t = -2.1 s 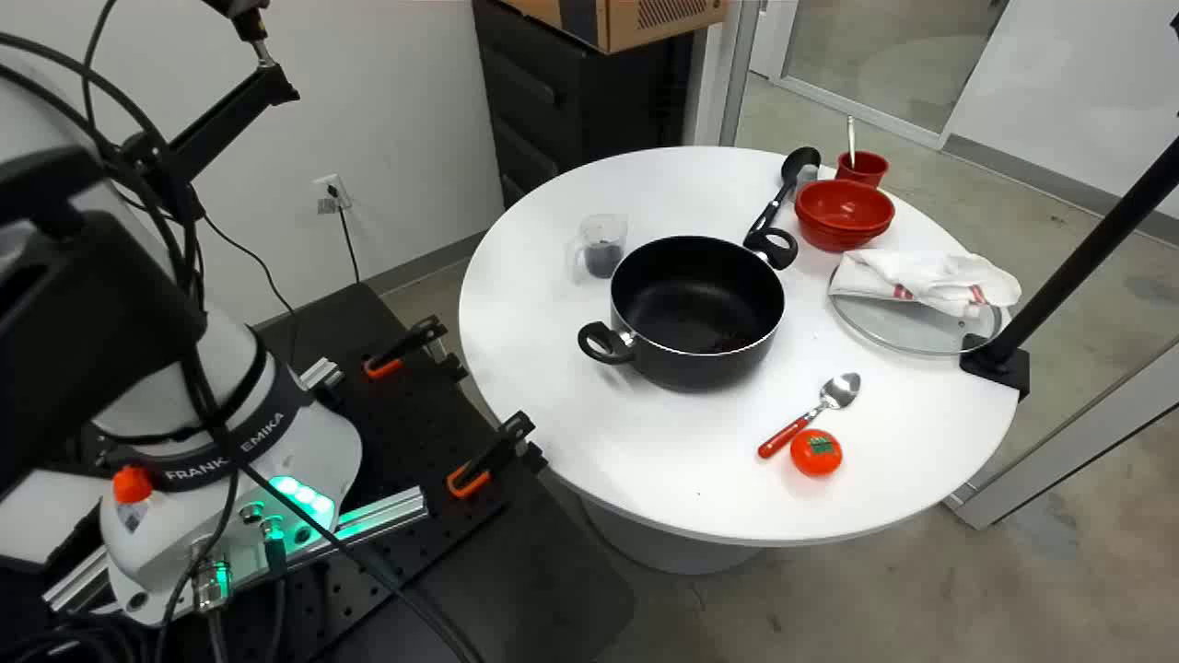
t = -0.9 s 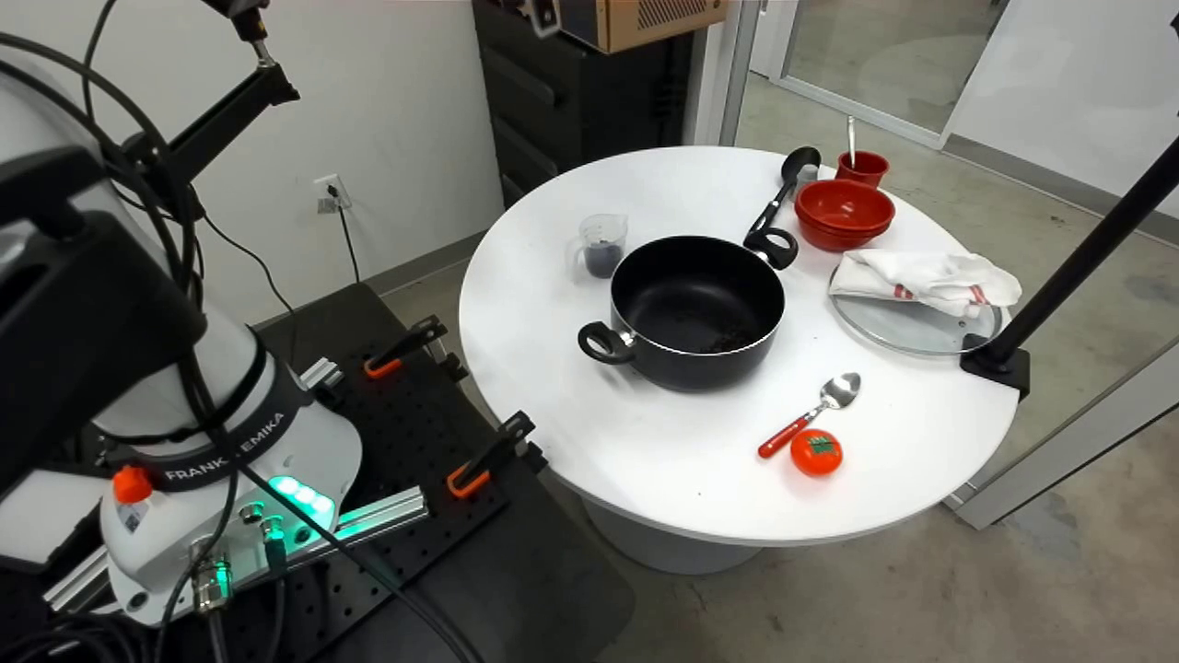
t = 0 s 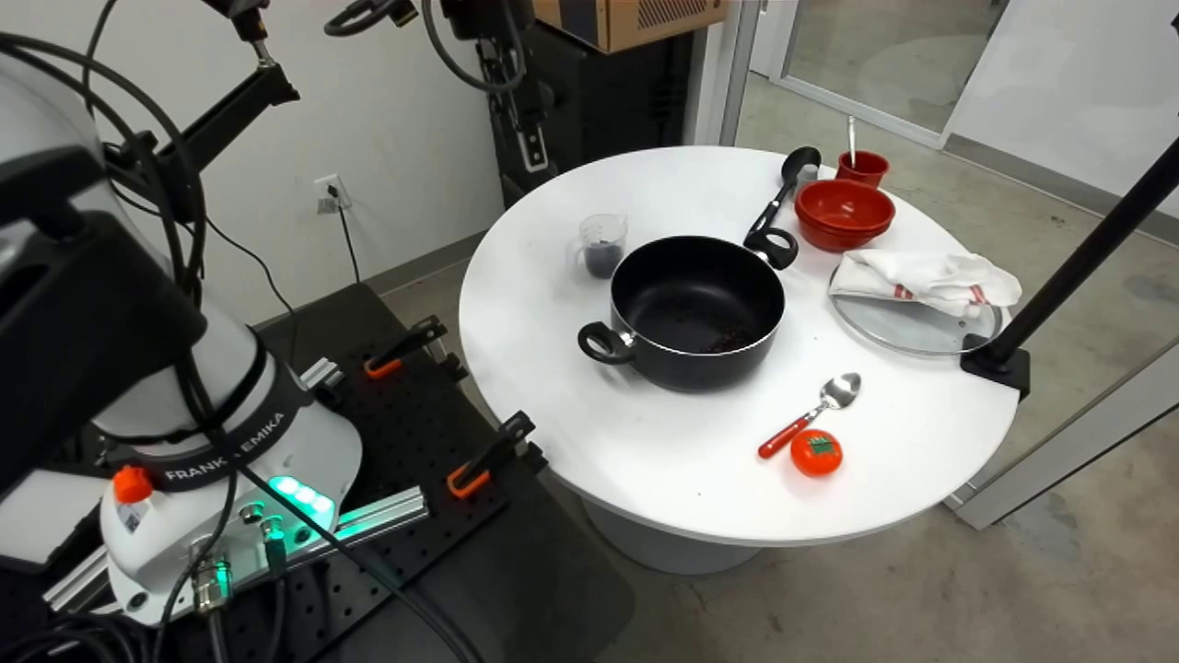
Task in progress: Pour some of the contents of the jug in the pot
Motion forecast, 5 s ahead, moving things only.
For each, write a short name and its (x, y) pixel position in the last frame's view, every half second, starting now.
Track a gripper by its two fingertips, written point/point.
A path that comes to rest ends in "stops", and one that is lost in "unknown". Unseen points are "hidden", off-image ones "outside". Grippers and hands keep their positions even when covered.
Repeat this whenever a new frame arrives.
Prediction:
gripper: (543, 166)/(522, 148) (563, 183)/(535, 167) (602, 216)/(571, 194) (576, 228)/(544, 208) (573, 201)/(543, 184) (623, 234)/(593, 220) (608, 257)/(579, 244) (617, 240)/(588, 228) (633, 229)/(611, 213) (626, 230)/(626, 205) (569, 228)/(591, 203)

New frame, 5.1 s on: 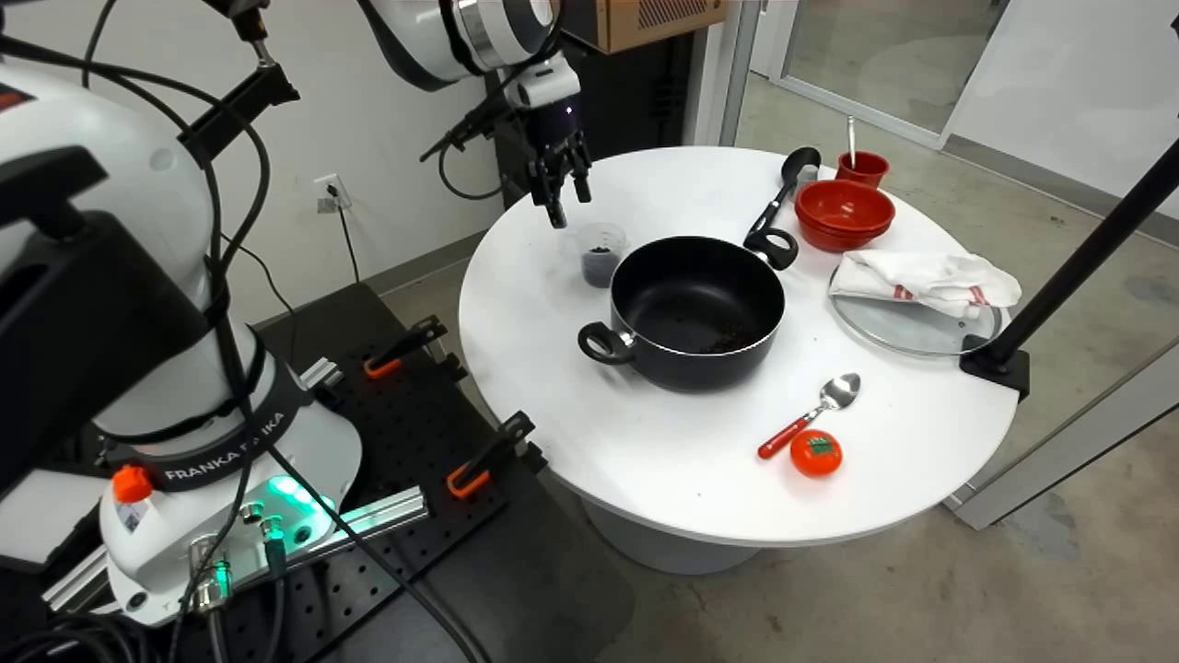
clear plastic measuring jug: (599, 254) (599, 254) (599, 254) (599, 254) (599, 254) (599, 254) (599, 254) (599, 254) (601, 252) (606, 239) (625, 192)
gripper: (564, 225)/(587, 201) (569, 236)/(588, 211) (572, 249)/(587, 222) (555, 243)/(575, 214) (549, 245)/(569, 216) (558, 235)/(579, 206) (566, 247)/(586, 222) (568, 248)/(585, 226) (567, 241)/(580, 225) (576, 227)/(582, 219) (591, 169)/(597, 161)

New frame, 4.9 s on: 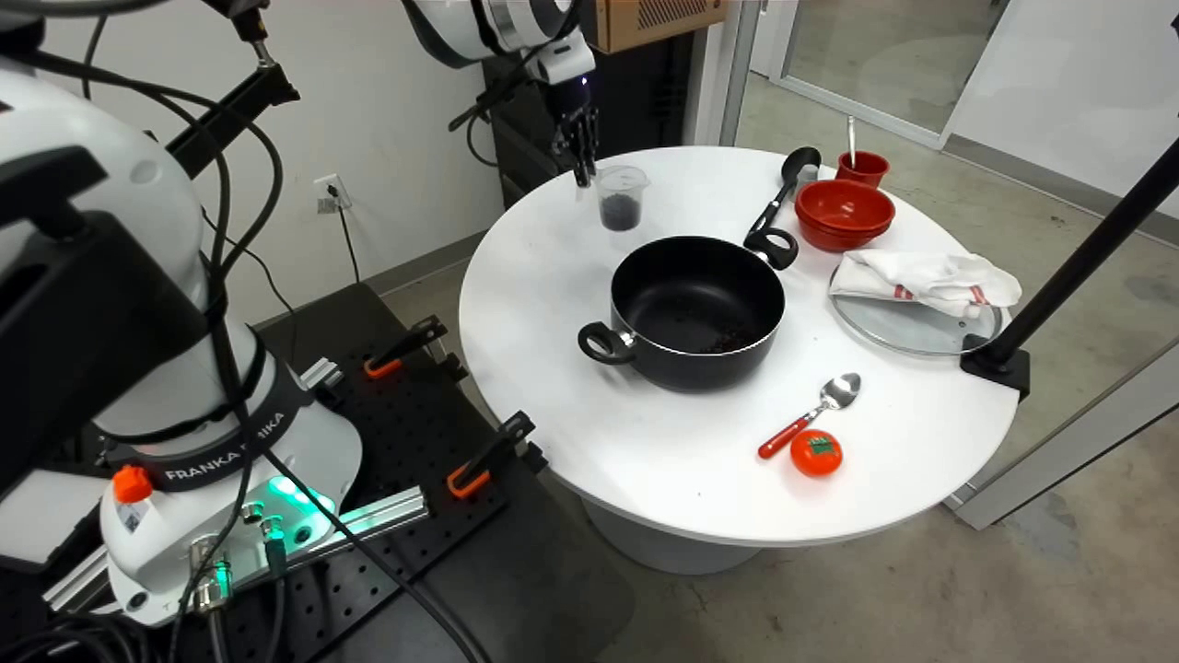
clear plastic measuring jug: (617, 197) (647, 178) (647, 196) (645, 216) (643, 236) (603, 250) (593, 253) (599, 239) (608, 232) (619, 229) (624, 203)
gripper: (587, 184)/(593, 176) (614, 158)/(621, 151) (640, 188)/(648, 183) (622, 185)/(629, 180) (617, 202)/(623, 197) (582, 225)/(588, 222) (580, 219)/(585, 216) (585, 210)/(591, 207) (610, 196)/(616, 194) (627, 198)/(632, 197) (634, 171)/(640, 171)

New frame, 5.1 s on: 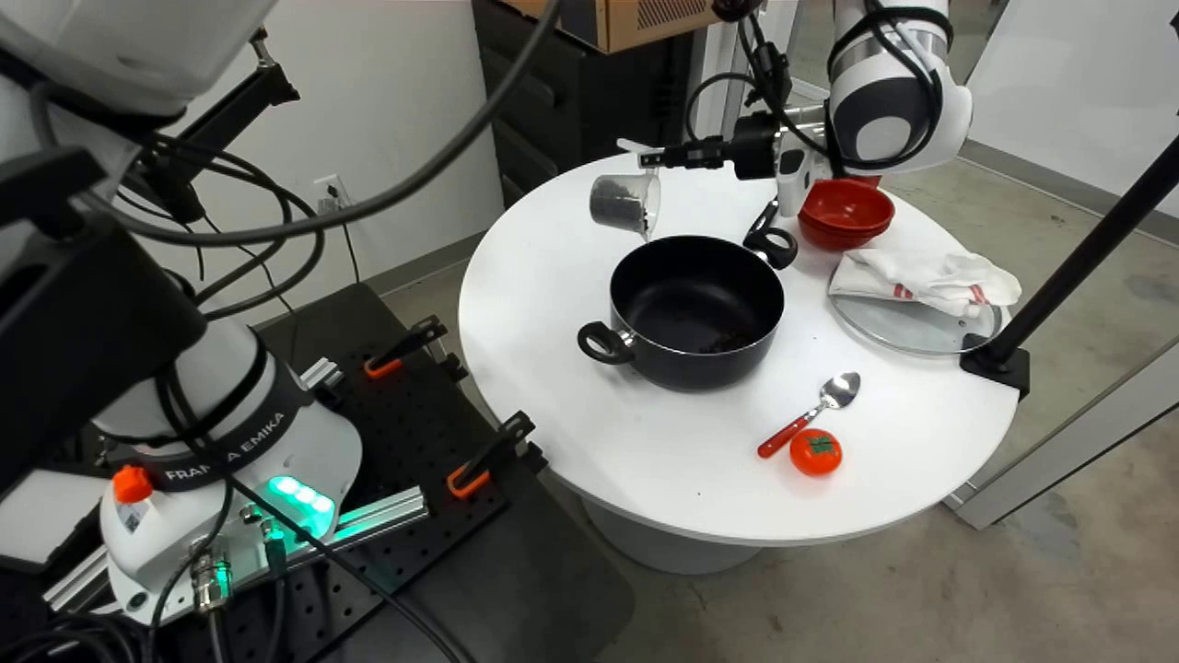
clear plastic measuring jug: (625, 199) (633, 196) (621, 213) (621, 222) (645, 211) (660, 194) (647, 180) (650, 171) (651, 181) (652, 193) (651, 202)
gripper: (637, 167)/(643, 166) (646, 163)/(652, 162) (630, 182)/(636, 182) (633, 191)/(639, 191) (662, 180)/(670, 180) (679, 164)/(687, 165) (667, 151)/(674, 152) (672, 141)/(679, 142) (672, 148)/(679, 148) (670, 175)/(678, 174) (664, 192)/(671, 189)

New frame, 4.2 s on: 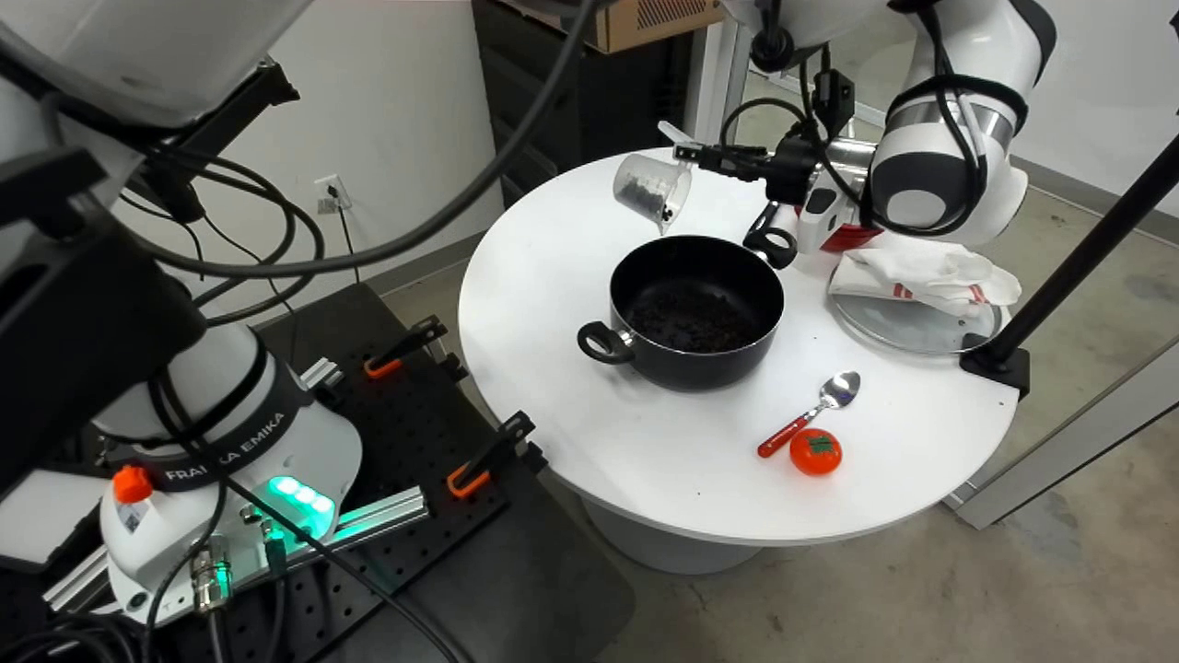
clear plastic measuring jug: (652, 188) (651, 197) (651, 206) (639, 210) (606, 205) (574, 200) (563, 201) (572, 211) (591, 242) (594, 257) (596, 268)
gripper: (671, 157)/(678, 157) (670, 183)/(677, 181) (656, 188)/(663, 184) (631, 182)/(636, 176) (595, 143)/(599, 132) (538, 159)/(538, 147) (530, 207)/(525, 196) (544, 217)/(538, 207) (566, 252)/(559, 242) (568, 262)/(560, 252) (578, 280)/(565, 264)

